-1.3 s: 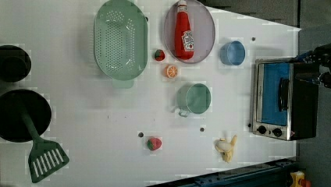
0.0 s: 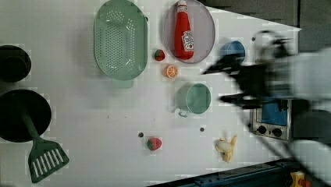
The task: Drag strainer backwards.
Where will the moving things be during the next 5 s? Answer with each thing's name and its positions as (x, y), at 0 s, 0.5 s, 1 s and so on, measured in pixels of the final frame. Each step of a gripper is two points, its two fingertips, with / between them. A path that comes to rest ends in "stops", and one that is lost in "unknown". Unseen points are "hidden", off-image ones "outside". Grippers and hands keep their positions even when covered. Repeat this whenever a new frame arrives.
green strainer: (121, 40) (121, 40) (121, 40) (121, 40) (116, 52) (118, 65) (122, 79) (125, 92) (125, 107) (125, 121) (124, 132)
black robot gripper: (202, 73)/(218, 99) (166, 57)/(178, 85) (130, 41)/(137, 71) (126, 42)/(131, 69) (117, 55)/(122, 80) (116, 69)/(121, 94) (116, 84)/(122, 109) (117, 98)/(122, 124) (112, 114)/(118, 140) (109, 129)/(114, 156) (107, 141)/(112, 167)

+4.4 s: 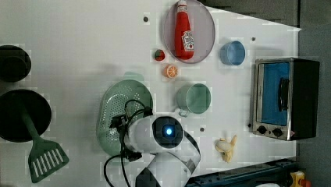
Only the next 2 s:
green strainer: (125, 119) (124, 130) (123, 141) stops
black robot gripper: (109, 127)/(115, 153) (108, 139)/(113, 165) (106, 150)/(111, 177) (108, 140)/(118, 167) (165, 84)/(171, 116)

